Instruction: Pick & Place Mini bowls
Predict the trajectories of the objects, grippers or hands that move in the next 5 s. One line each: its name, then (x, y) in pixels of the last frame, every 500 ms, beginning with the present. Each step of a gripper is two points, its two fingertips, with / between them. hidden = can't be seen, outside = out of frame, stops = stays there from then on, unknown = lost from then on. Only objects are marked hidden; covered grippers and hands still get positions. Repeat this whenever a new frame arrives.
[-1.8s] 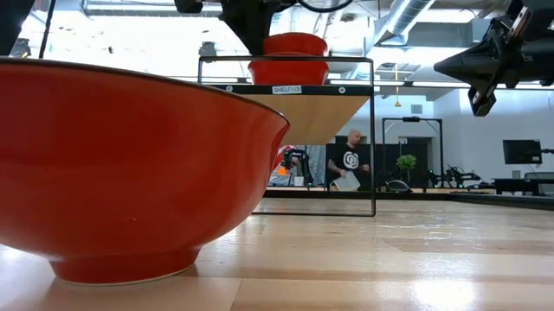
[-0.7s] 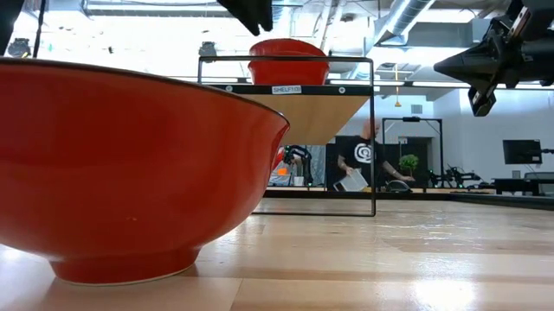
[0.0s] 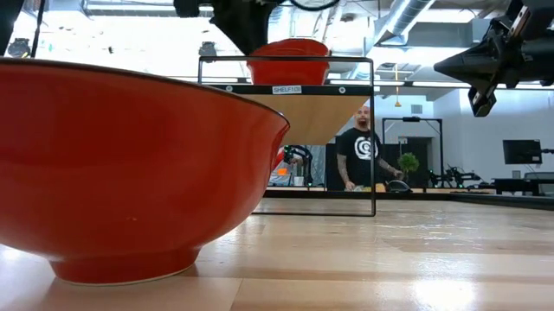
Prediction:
robot's left gripper: (268, 65)/(259, 68) (302, 10)/(297, 12) (336, 28)/(332, 30) (338, 32)/(335, 34) (334, 47)/(331, 49) outside outside (50, 31)/(15, 18) (81, 59)/(33, 57) (97, 93)/(48, 95) (81, 148)/(36, 155)

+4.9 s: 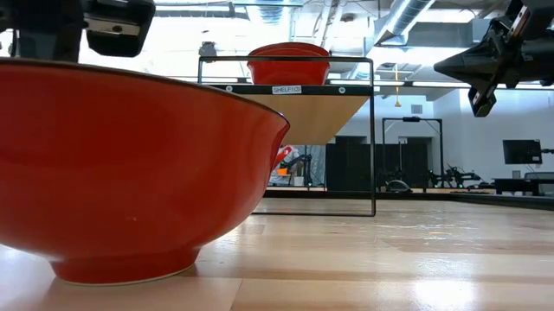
red bowl with dark rim: (121, 166) (121, 166) (121, 166) (121, 166) (129, 166) (141, 166) (151, 157) (179, 134) (232, 50) hidden hidden
robot's left gripper: (75, 149)/(28, 156) (79, 135)/(33, 144) (62, 103)/(7, 114) (67, 103)/(8, 110) (77, 122)/(20, 131) (99, 141)/(47, 151) (121, 154)/(72, 166) (107, 148)/(103, 149) (185, 48)/(185, 48) outside outside

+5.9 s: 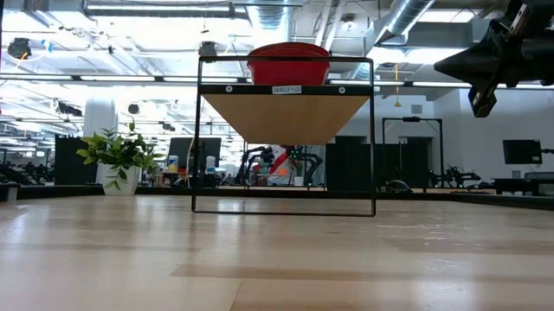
red bowl with dark rim: hidden hidden hidden hidden (280, 9) (287, 25) (292, 30) (290, 40) stops
robot's left gripper: outside outside outside outside (279, 3)/(279, 3) (281, 15)/(281, 15) (287, 21)/(287, 21) (286, 37)/(286, 37) (284, 34)/(284, 34) (283, 32)/(283, 32) (282, 37)/(282, 37)

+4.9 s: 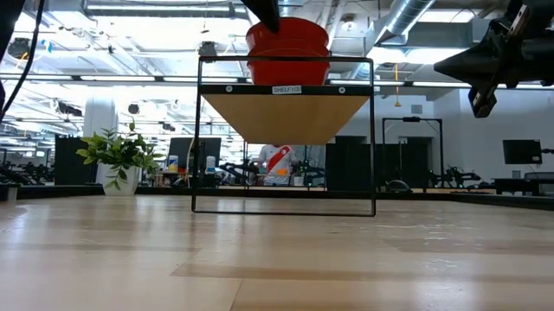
robot's left gripper: (282, 37)/(282, 37) (284, 36)/(284, 36) (284, 42)/(283, 42) (285, 36)/(282, 35) (276, 23)/(273, 21) (272, 9)/(269, 6) (282, 21)/(281, 20) (288, 22)/(288, 20) (290, 23)/(289, 22) (287, 20)/(287, 19) (289, 23)/(289, 23)

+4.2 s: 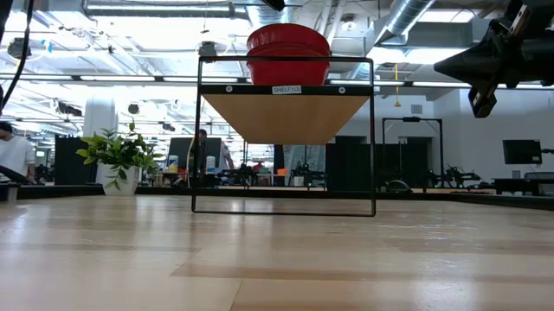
robot's left gripper: (288, 19)/(288, 18) (287, 25)/(287, 25) (290, 31)/(290, 30) (286, 8)/(286, 8) outside outside outside (133, 0)/outside (112, 13)/(111, 11) (106, 29)/(105, 28) (108, 52)/(107, 51)

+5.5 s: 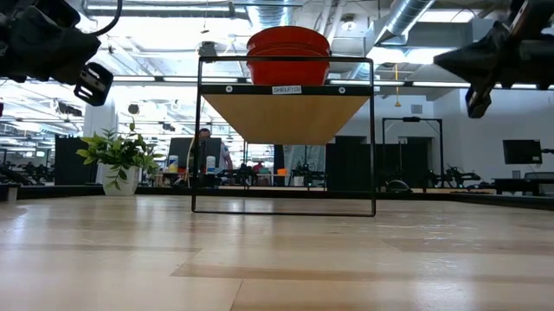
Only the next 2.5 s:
robot's left gripper: (108, 53)/(107, 51) (109, 58)/(107, 57) (110, 64)/(109, 63) stops
robot's right gripper: (432, 60)/(432, 60) (430, 79)/(430, 79) stops

